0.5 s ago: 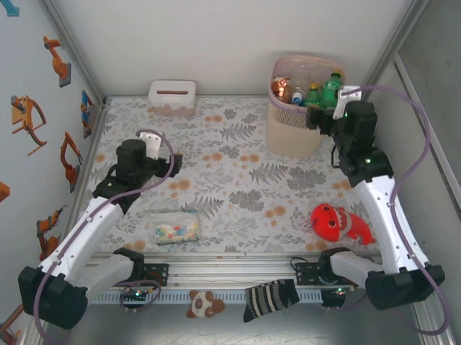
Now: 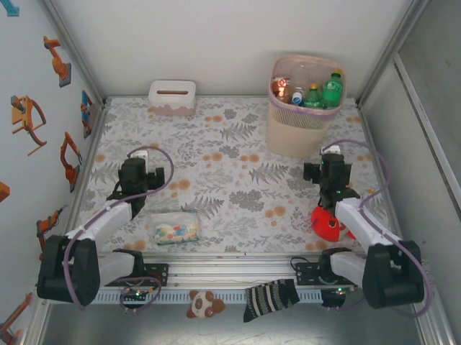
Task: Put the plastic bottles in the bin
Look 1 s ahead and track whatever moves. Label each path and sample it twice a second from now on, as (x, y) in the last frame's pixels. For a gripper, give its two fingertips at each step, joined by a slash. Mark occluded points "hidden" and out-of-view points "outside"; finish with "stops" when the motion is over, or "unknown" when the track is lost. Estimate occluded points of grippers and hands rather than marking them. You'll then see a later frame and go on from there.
robot's left gripper: (131, 170)/(157, 169) (130, 164)/(154, 163) (133, 160)/(157, 160)

